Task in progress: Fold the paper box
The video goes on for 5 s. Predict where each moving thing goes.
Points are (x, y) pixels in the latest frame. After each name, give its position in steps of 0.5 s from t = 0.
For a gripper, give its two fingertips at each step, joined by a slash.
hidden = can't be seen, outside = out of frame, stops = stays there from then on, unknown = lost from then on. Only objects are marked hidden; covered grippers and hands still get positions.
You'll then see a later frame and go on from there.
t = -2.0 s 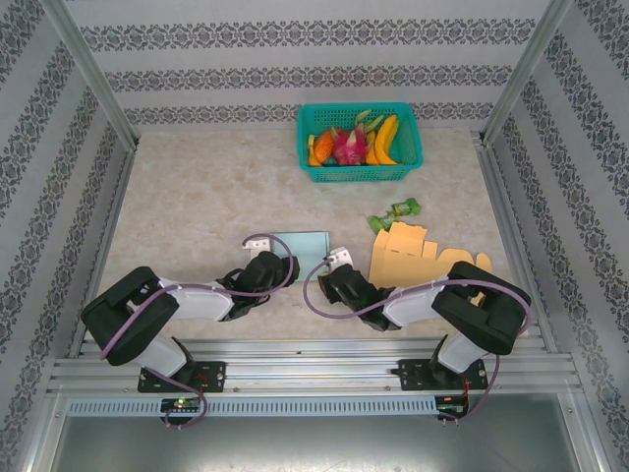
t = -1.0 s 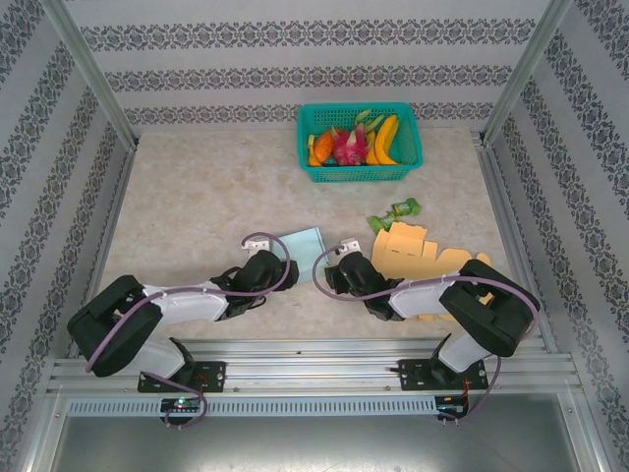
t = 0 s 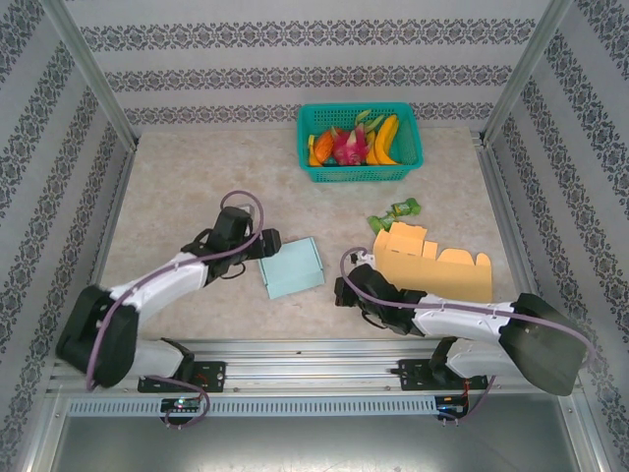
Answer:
light blue paper box: (292, 267) (293, 268) (298, 264) (301, 264) (302, 264) (305, 265) (308, 267) (313, 268) (316, 267) (315, 267) (305, 264)
robot's left gripper: (249, 243)/(275, 240) (273, 240)/(293, 237) (273, 248)/(291, 245) (267, 257)/(289, 252) (259, 260)/(282, 255) (269, 268)/(292, 264) (273, 279)/(296, 276) (280, 283)/(303, 280) (285, 281)/(309, 279) (285, 281)/(309, 279) (277, 284)/(303, 281)
robot's right gripper: (339, 283)/(339, 283) (326, 289)/(326, 289) (331, 278)/(331, 278) (333, 274)/(333, 274) (331, 293)/(331, 293) (318, 304)/(318, 304) (319, 301)/(319, 301) (319, 301)/(319, 301) (318, 301)/(318, 301) (319, 299)/(319, 299) (321, 296)/(321, 296)

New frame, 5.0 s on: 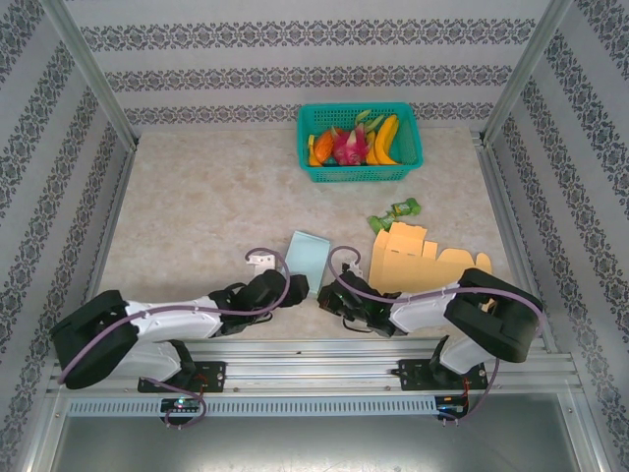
light blue paper box: (305, 264) (303, 264) (303, 264) (303, 263) (303, 261) (308, 261) (313, 262) (314, 264) (314, 264) (316, 263) (320, 263)
robot's left gripper: (277, 284)/(303, 281) (253, 271)/(278, 264) (277, 241)/(301, 236) (287, 240)/(309, 236) (296, 237)/(316, 233) (301, 234)/(321, 230) (301, 241)/(321, 236) (283, 254)/(304, 249) (282, 274)/(304, 270) (292, 282)/(315, 279) (296, 278)/(318, 274)
robot's right gripper: (321, 295)/(321, 295) (340, 274)/(340, 274) (340, 256)/(340, 256) (332, 253)/(332, 253) (331, 252)/(331, 252) (332, 251)/(332, 251) (340, 254)/(340, 254) (347, 266)/(347, 266) (341, 297)/(341, 297) (331, 295)/(331, 295) (328, 299)/(328, 299)

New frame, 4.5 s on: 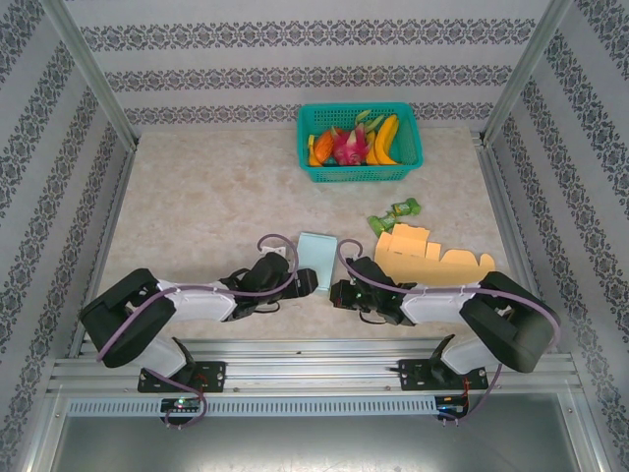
light blue paper box: (316, 263) (320, 263) (324, 264) (312, 257) (306, 256) (304, 254) (296, 248) (289, 241) (264, 227) (236, 211) (231, 216)
robot's left gripper: (292, 282)/(315, 279) (296, 278)/(318, 274) (298, 277)/(320, 273) (274, 252)/(298, 244) (245, 270)/(269, 261) (264, 279)/(286, 271) (279, 267)/(300, 258) (266, 248)/(287, 237) (228, 223)/(249, 211) (205, 196)/(225, 184) (202, 215)/(223, 201)
robot's right gripper: (331, 295)/(331, 295) (328, 299)/(328, 299) (330, 298)/(330, 298) (308, 283)/(311, 283) (322, 253)/(342, 249) (319, 236)/(338, 232) (315, 241)/(330, 238) (308, 241)/(320, 241) (268, 221)/(281, 220) (245, 222)/(258, 221) (248, 219)/(262, 217)

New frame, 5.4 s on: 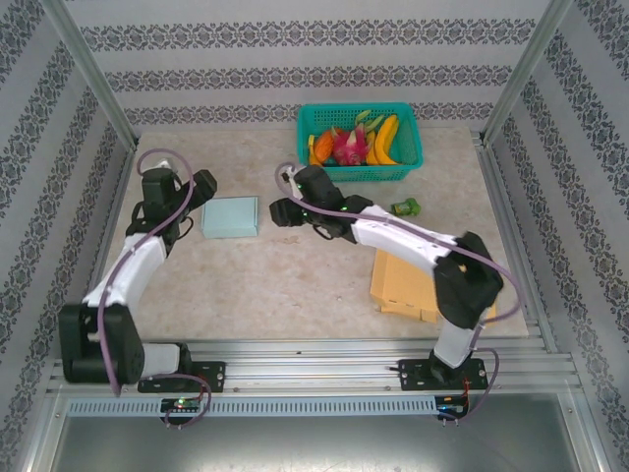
orange cardboard box blank: (432, 276) (432, 276) (432, 276) (432, 276) (432, 276) (432, 276) (427, 282) (396, 289) (354, 287) (338, 285) (335, 285)
robot's left gripper: (183, 194)/(209, 179) (212, 248)/(241, 244) (206, 273)/(236, 269) (204, 272)/(232, 268) (205, 273)/(233, 269) (205, 274)/(233, 270) (205, 275)/(233, 271) (204, 275)/(232, 270) (219, 274)/(246, 270) (225, 269)/(251, 265) (249, 272)/(277, 269)
robot's right gripper: (275, 210)/(292, 205) (347, 235)/(364, 210) (376, 272)/(368, 245) (363, 260)/(343, 246) (378, 256)/(360, 247) (387, 264)/(371, 257) (382, 261)/(382, 261) (381, 240)/(381, 240) (350, 225)/(350, 225) (339, 236)/(340, 222) (350, 231)/(354, 214)

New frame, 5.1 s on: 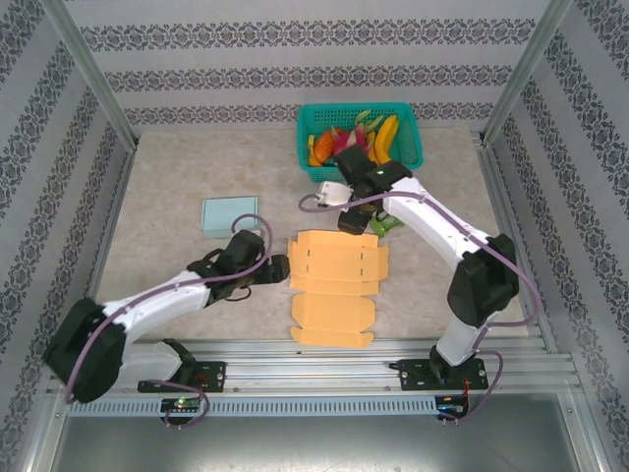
orange cardboard box blank: (335, 285) (336, 285) (335, 263) (335, 257) (335, 258) (335, 260) (328, 266) (324, 269) stops
robot's left gripper: (256, 268)/(284, 266) (287, 256)/(293, 257) (290, 233)/(291, 233) (290, 225)/(291, 225) (291, 225)/(291, 226) (289, 226)/(292, 227) (264, 219)/(278, 219) (278, 222)/(288, 221) (292, 224)/(305, 224) (287, 220)/(307, 220) (265, 234)/(284, 235)
robot's right gripper: (349, 225)/(355, 207) (372, 169)/(387, 156) (356, 199)/(363, 171) (356, 213)/(358, 191) (352, 214)/(353, 201) (354, 214)/(354, 214) (358, 212)/(358, 212) (345, 225)/(345, 225) (348, 226)/(348, 226) (348, 226)/(348, 226) (345, 221)/(345, 221)

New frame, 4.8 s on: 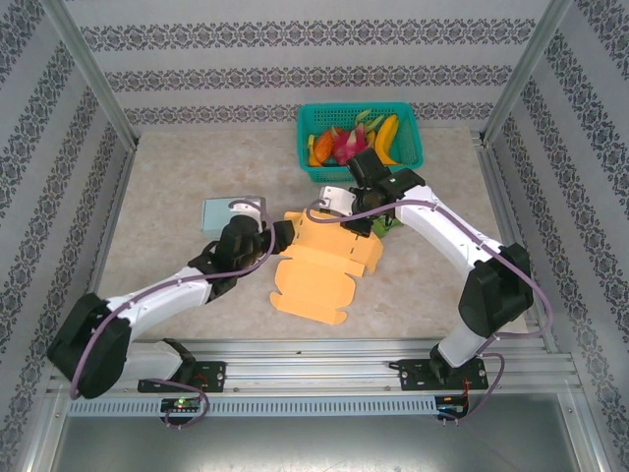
robot's left gripper: (266, 224)/(289, 224) (282, 243)/(296, 245) (290, 246)/(304, 247) (279, 238)/(294, 236) (299, 242)/(311, 241) (302, 245)/(317, 245) (264, 248)/(283, 253) (243, 251)/(262, 253) (253, 248)/(270, 251) (271, 246)/(284, 250) (285, 242)/(299, 247)
robot's right gripper: (345, 222)/(345, 222) (346, 220)/(346, 220) (346, 219)/(346, 219) (346, 219)/(346, 219) (350, 216)/(350, 216) (353, 217)/(353, 217) (340, 217)/(340, 217) (329, 223)/(329, 223) stops

